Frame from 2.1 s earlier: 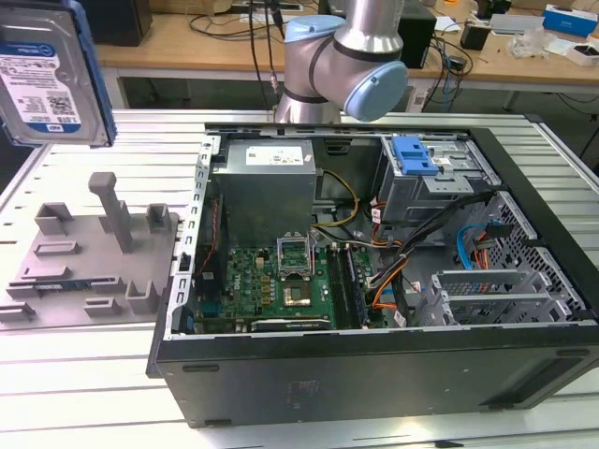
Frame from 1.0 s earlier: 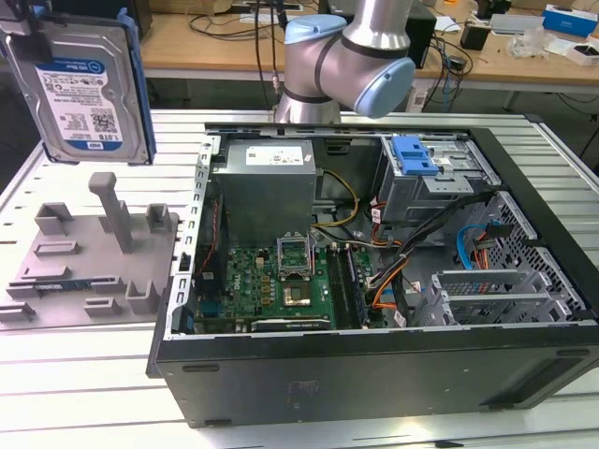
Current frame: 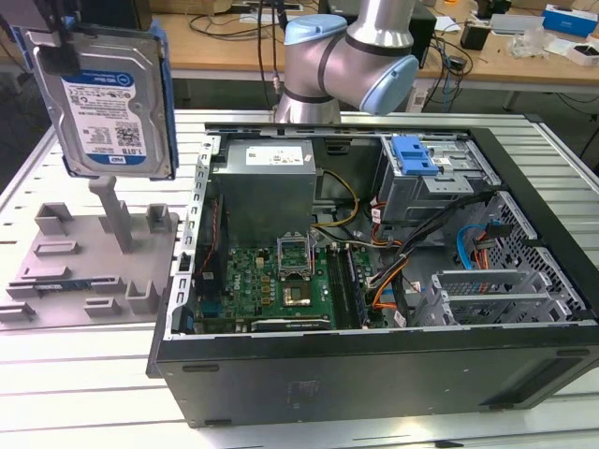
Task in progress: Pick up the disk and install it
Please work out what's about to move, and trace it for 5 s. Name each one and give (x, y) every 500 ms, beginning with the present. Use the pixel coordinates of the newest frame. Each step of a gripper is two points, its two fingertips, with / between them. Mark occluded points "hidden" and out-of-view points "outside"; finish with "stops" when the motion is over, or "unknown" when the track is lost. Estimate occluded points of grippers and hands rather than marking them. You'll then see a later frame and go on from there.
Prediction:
hard disk in blue caddy: (107, 104) (126, 107) (148, 111) (181, 115) (211, 119) (241, 124) (274, 130) (312, 138) (354, 147) (361, 148) (368, 149)
gripper: (79, 59)/(69, 72) (96, 62)/(87, 75) (118, 64)/(111, 78) (148, 68)/(142, 82) (181, 73)/(177, 87) (214, 78)/(212, 92) (247, 84)/(247, 99) (286, 92)/(290, 108) (327, 99)/(333, 115) (355, 102)/(363, 119) (355, 102)/(363, 119)

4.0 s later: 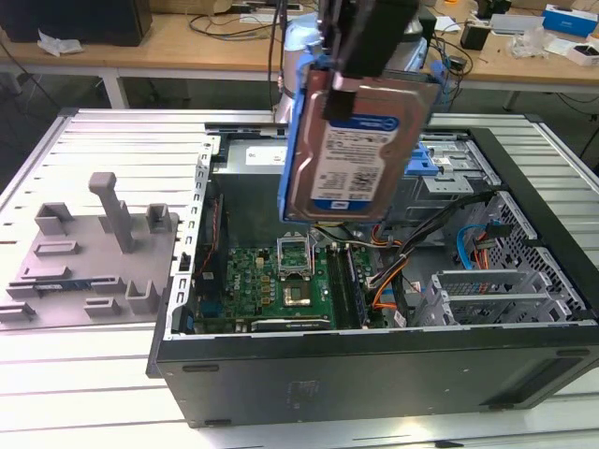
hard disk in blue caddy: (354, 147) (361, 148) (368, 149) (376, 150) (383, 151) (384, 150) (392, 150) (399, 146) (403, 143) (406, 144) (408, 145)
gripper: (327, 99)/(333, 115) (355, 102)/(363, 119) (355, 102)/(363, 119) (356, 102)/(364, 119) (356, 102)/(364, 119) (356, 102)/(364, 119) (360, 103)/(368, 119) (369, 100)/(377, 117) (374, 98)/(383, 116) stops

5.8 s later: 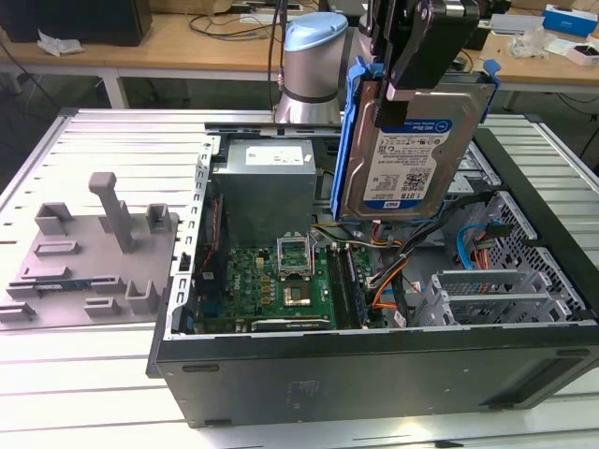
hard disk in blue caddy: (409, 149) (417, 156) (431, 163) (455, 171) (478, 179) (502, 187) (524, 195) (536, 201) (543, 204) stops
gripper: (378, 103)/(385, 121) (380, 107)/(388, 126) (394, 119)/(403, 138) (410, 130)/(420, 151) (438, 137)/(449, 159) (458, 143)/(472, 164) (502, 152)/(518, 174) (516, 159)/(532, 182) (520, 162)/(537, 184) stops

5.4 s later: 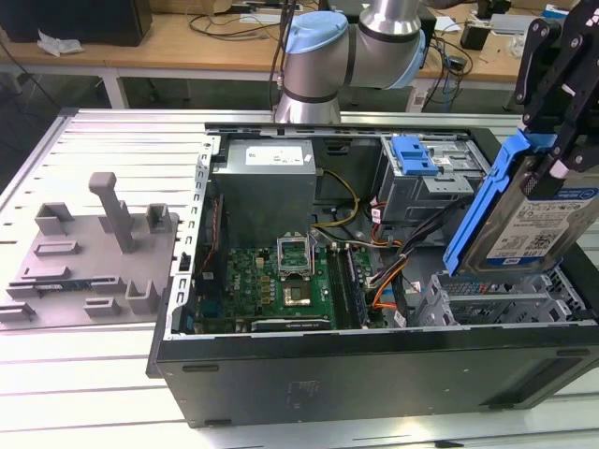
hard disk in blue caddy: (541, 210) (540, 213) (538, 216) (537, 220) (536, 223) (533, 227) (529, 232) (525, 239) (520, 246) (516, 254) (505, 269)
gripper: (518, 168)/(534, 190) (517, 172)/(534, 195) (517, 175)/(534, 198) (517, 178)/(533, 201) (515, 182)/(531, 205) (512, 186)/(528, 209) (509, 191)/(524, 214) (505, 199)/(519, 222) (500, 208)/(514, 231) (496, 216)/(509, 239) (491, 227)/(504, 250)

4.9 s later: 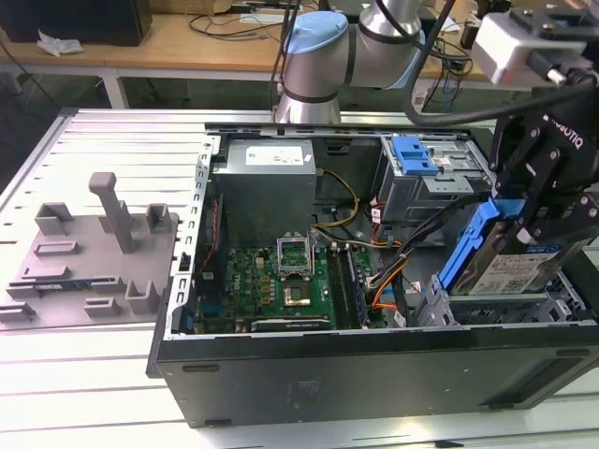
hard disk in blue caddy: (512, 260) (479, 304) (473, 312) stops
gripper: (492, 225)/(505, 248) (487, 228)/(503, 258) (485, 222)/(507, 263) (485, 222)/(507, 263) (485, 222)/(506, 263) (485, 222)/(506, 263) (480, 216)/(502, 254) (468, 192)/(488, 223) (475, 192)/(493, 213) (484, 200)/(497, 212) (478, 190)/(492, 201)

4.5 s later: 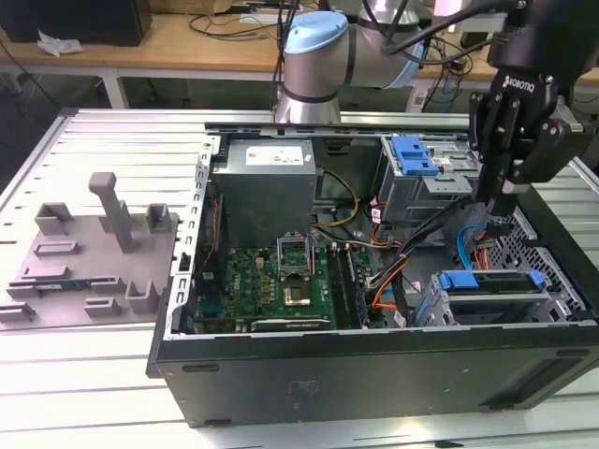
gripper: (484, 200)/(497, 212) (478, 190)/(492, 201) (497, 187)/(511, 197) (503, 197)/(517, 207) (504, 201)/(517, 211) (507, 210)/(520, 220) (505, 214)/(517, 224) (500, 218)/(511, 227) (495, 219)/(506, 228) (495, 220)/(506, 228) (491, 220)/(501, 229)

